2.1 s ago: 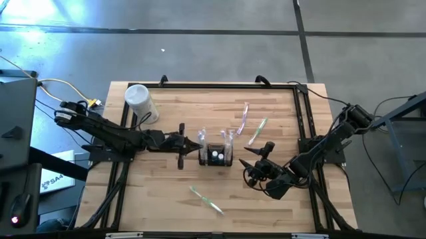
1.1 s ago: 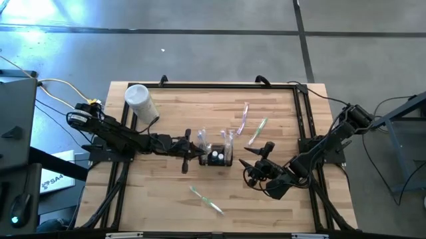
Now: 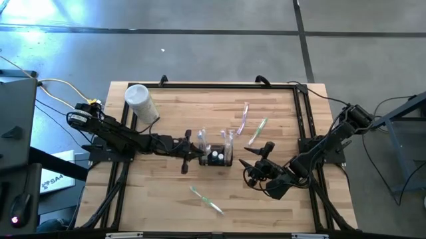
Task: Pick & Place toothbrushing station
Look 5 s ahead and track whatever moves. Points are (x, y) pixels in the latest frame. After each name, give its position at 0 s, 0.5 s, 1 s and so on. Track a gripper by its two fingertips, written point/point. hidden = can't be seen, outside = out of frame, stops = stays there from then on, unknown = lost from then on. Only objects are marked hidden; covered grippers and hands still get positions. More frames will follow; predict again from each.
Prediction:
green wrapped toothbrush: (206, 200) (206, 200) (206, 200) (206, 200) (206, 200) (206, 200) (206, 200) (207, 200) (209, 198) (212, 194) (215, 190)
robot's left gripper: (206, 155)/(206, 155) (207, 152)/(207, 158) (206, 151)/(206, 158) (199, 158)/(198, 164) (189, 182)/(186, 189) (195, 188)/(192, 194) (193, 187)/(190, 193) (194, 188)/(190, 194) (192, 191)/(191, 192) (190, 189)/(189, 190) (189, 185)/(189, 185)
robot's right gripper: (240, 159)/(245, 148) (240, 159)/(245, 148) (240, 159)/(245, 148) (240, 160)/(244, 149) (240, 160)/(244, 149) (239, 160)/(244, 149) (239, 163)/(243, 152) (238, 163)/(242, 152) (237, 163)/(241, 152) (237, 163)/(240, 152) (237, 179)/(237, 168)

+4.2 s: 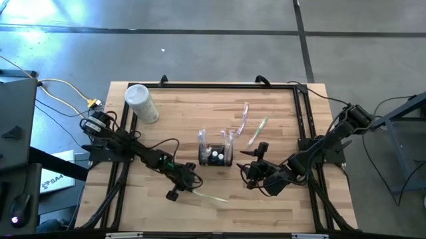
green wrapped toothbrush: (210, 197) (213, 193) (216, 189) (219, 185) (222, 183) (225, 180) (228, 177) (227, 174) (227, 171) (230, 172) (233, 174)
robot's left gripper: (191, 191)/(191, 192) (188, 187)/(188, 187) (192, 186)/(192, 186) (209, 174)/(209, 174) (215, 173)/(215, 173) (216, 170)/(216, 170) (216, 170)/(216, 170) (217, 177)/(216, 177) (222, 178)/(218, 181) (212, 179)/(208, 187) (225, 167)/(221, 177)
robot's right gripper: (237, 163)/(240, 152) (237, 164)/(240, 153) (238, 189)/(237, 177) (227, 185)/(225, 174) (225, 184)/(223, 172) (223, 183)/(221, 172) (223, 179)/(222, 178) (223, 177)/(223, 176) (223, 172)/(223, 171) (230, 173)/(230, 172) (231, 177)/(231, 176)

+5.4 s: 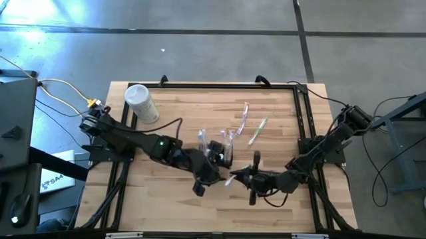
robot's left gripper: (231, 167)/(227, 177) (236, 171)/(232, 181) (237, 171)/(234, 181) (236, 171)/(233, 178) (235, 175)/(234, 177) stops

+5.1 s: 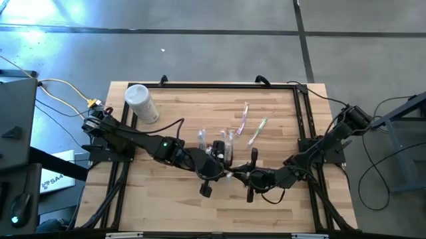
green wrapped toothbrush: (228, 173) (226, 171) (224, 169) (218, 165) (209, 158) (205, 155) stops
robot's left gripper: (235, 174)/(234, 176) (235, 172)/(235, 172) (233, 172)/(233, 173) (217, 166)/(217, 167) (198, 158)/(198, 159) (206, 152)/(206, 152) (207, 152)/(207, 153) (209, 149)/(209, 150) (208, 152)/(208, 152) stops
robot's right gripper: (228, 172)/(228, 171) (228, 172)/(228, 171) (229, 176)/(230, 167) (236, 168)/(243, 153) stops

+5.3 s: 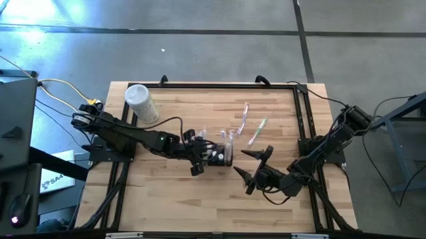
green wrapped toothbrush: (258, 131) (258, 131) (258, 131) (258, 131) (258, 131) hidden (258, 131) hidden hidden (264, 139) hidden
robot's left gripper: (207, 151)/(208, 154) (207, 149)/(209, 157) (206, 148)/(208, 156) (207, 148)/(209, 157) (188, 131)/(190, 140) (169, 131)/(171, 141) (176, 136)/(177, 145) (180, 139)/(181, 148) stops
robot's right gripper: (234, 166)/(241, 151) (236, 164)/(243, 150) (242, 166)/(250, 152) (243, 167)/(249, 154) (258, 162)/(260, 148) (257, 148)/(256, 134) (256, 154)/(253, 141) (255, 140)/(255, 127) (255, 140)/(253, 130) (255, 140)/(255, 140) (259, 139)/(259, 139)

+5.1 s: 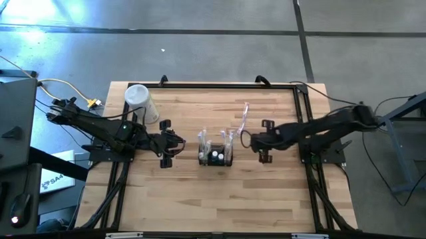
green wrapped toothbrush: hidden (255, 158) (248, 158) (239, 163) (234, 162) (232, 156) (229, 151) (226, 151) stops
robot's right gripper: (259, 141)/(259, 141) (256, 153)/(256, 152) (245, 159)/(245, 158) (234, 165)/(234, 164) (234, 163)/(234, 162) (232, 155)/(232, 155) (227, 152)/(227, 152) (224, 152)/(224, 151) stops

